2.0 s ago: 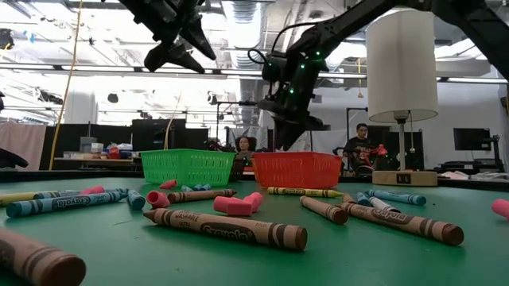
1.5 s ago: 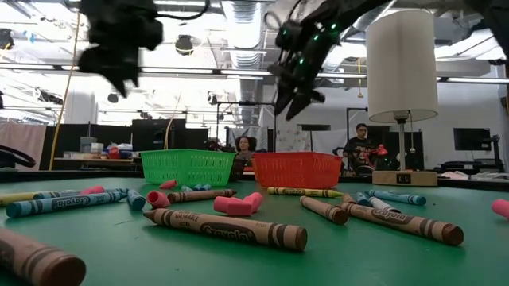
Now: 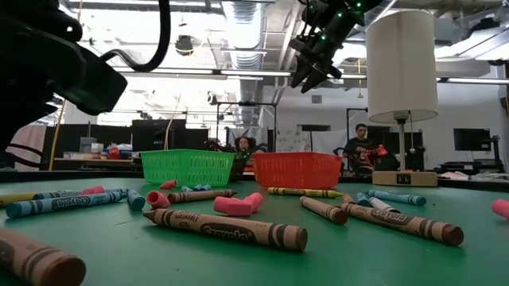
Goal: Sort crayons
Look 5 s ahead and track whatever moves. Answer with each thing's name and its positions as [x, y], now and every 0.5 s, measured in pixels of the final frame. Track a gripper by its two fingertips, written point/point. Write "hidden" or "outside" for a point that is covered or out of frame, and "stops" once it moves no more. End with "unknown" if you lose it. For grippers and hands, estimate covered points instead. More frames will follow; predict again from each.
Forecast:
yellow crayon: [14, 199] [49, 154] [123, 81] [202, 13] hidden hidden hidden [275, 39] [285, 124] hidden hidden
blue crayon: [65, 203] [83, 206] [93, 208] stops
pink eraser cap: [92, 192] [99, 194] [103, 195] stops
robot's left gripper: outside outside [138, 77]/[138, 77] [231, 4]/[231, 4] outside outside outside [242, 43]/[250, 35] [225, 63]/[235, 54] [216, 69]/[226, 61] [254, 70]/[254, 59]
robot's right gripper: [292, 86]/[301, 91] [291, 84]/[299, 89] [290, 23]/[295, 34] outside outside outside outside [277, 38]/[277, 38] [286, 132]/[287, 133] [282, 138]/[291, 142] [300, 52]/[306, 60]

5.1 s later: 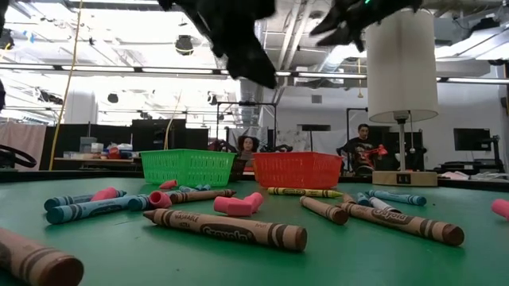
yellow crayon: [305, 192] [305, 192] [283, 192] [277, 191] hidden hidden hidden hidden hidden hidden hidden
red plastic basket: [297, 170] [297, 170] [307, 171] [310, 171] stops
robot's left gripper: [275, 80]/[275, 69] [330, 126]/[328, 115] [304, 182]/[300, 182] [288, 190]/[285, 191] [299, 164]/[299, 164] [318, 20]/[318, 20] outside outside outside outside outside
robot's right gripper: [309, 35]/[315, 44] [343, 18]/[348, 27] [344, 14]/[349, 24] [342, 11]/[347, 22] [347, 4]/[351, 15] outside outside outside outside outside outside

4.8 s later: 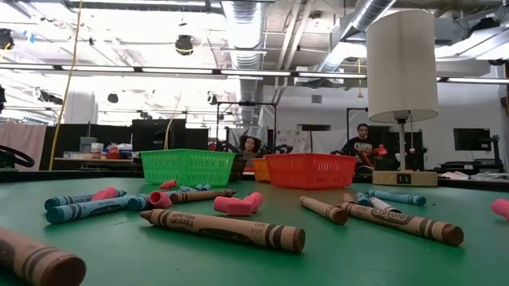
robot's left gripper: outside outside outside [250, 10]/outside [237, 41]/[245, 30] [226, 61]/[235, 48] [212, 64]/[220, 53] [201, 64]/[210, 50] [197, 74]/[206, 60] stops
robot's right gripper: outside outside outside [284, 37]/[284, 37] [281, 121]/[281, 121] [284, 149]/[288, 150] [310, 128]/[316, 129] [341, 141]/[347, 140] [335, 151]/[340, 151] [326, 143]/[330, 143] [348, 161]/[353, 160]

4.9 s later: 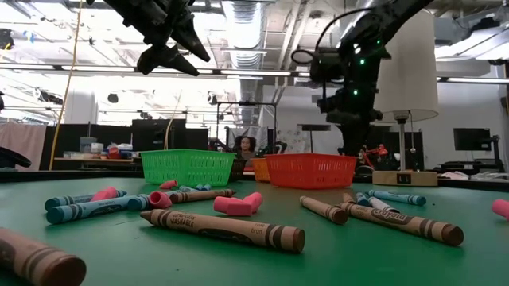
red plastic basket: [311, 171] [302, 170] [288, 170] stops
gray-wrapped crayon: [384, 207] [384, 207] [384, 207] [384, 207] [384, 207] [384, 207] [384, 207] [384, 207] [384, 207] [388, 208] [402, 209]
blue crayon: [363, 200] [363, 200] [363, 200] [363, 200] [363, 200] [363, 200] [363, 200] [363, 200] [363, 200] [363, 200] [352, 200]
robot's left gripper: [197, 73]/[207, 59] [197, 73]/[207, 59] [198, 72]/[207, 59] [166, 58]/[168, 33] [109, 40]/[113, 5] outside outside outside [46, 0]/outside [45, 0]/outside [54, 3]/outside
robot's right gripper: [348, 157]/[353, 155] [336, 163]/[340, 162] [329, 155]/[334, 155] [361, 80]/[362, 88] [412, 109]/[423, 114] [409, 158]/[435, 161] [380, 167]/[405, 170] [375, 155]/[405, 168] [376, 163]/[418, 184] [367, 206]/[413, 214] [391, 208]/[411, 209]

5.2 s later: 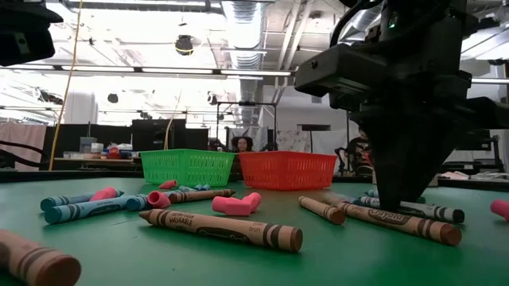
gray-wrapped crayon: [409, 209] [411, 185] [282, 110] [235, 110] [220, 126] [208, 148] hidden hidden hidden hidden hidden
blue crayon: [345, 199] [332, 199] stops
robot's left gripper: [58, 5]/outside [59, 5]/outside [67, 8]/outside [88, 16]/outside [100, 26]/outside [100, 38]/[98, 2] [100, 42]/[100, 8] [97, 42]/[95, 7] [91, 41]/[89, 4] stops
robot's right gripper: [397, 208]/[405, 209] [399, 186]/[399, 186] [281, 109]/[282, 109] [234, 109]/[234, 109] [221, 128]/[221, 128] [211, 142]/[213, 143] [216, 133]/[224, 137] [308, 49]/[314, 56] [381, 77]/[393, 82] [374, 140]/[394, 148] [377, 159]/[397, 167]

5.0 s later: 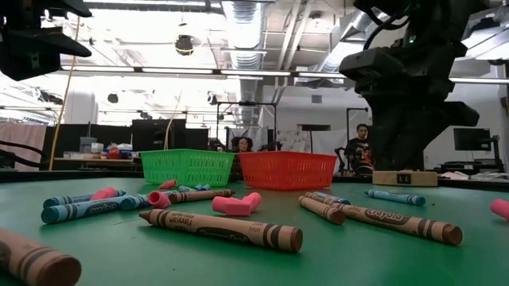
blue crayon: [396, 197] [396, 197] [401, 197] [350, 142] [285, 105] [246, 92] [213, 115] [195, 138] hidden hidden hidden
robot's left gripper: [91, 43]/[89, 7] [90, 46]/[89, 11] [90, 48]/[89, 13] [90, 48]/[89, 12] [91, 48]/[89, 12] [93, 48]/[92, 13] [96, 49]/[96, 16] [96, 52]/[98, 20] [97, 55]/[98, 24] [93, 56]/[94, 24] [85, 54]/[85, 20]
robot's right gripper: [377, 159]/[397, 167] [384, 203]/[405, 206] [402, 204]/[403, 204] [348, 149]/[348, 149] [277, 96]/[277, 96] [236, 89]/[236, 89] [207, 101]/[207, 101] [183, 135]/[183, 135] [191, 131]/[203, 137] [263, 50]/[271, 63] [345, 93]/[361, 98]

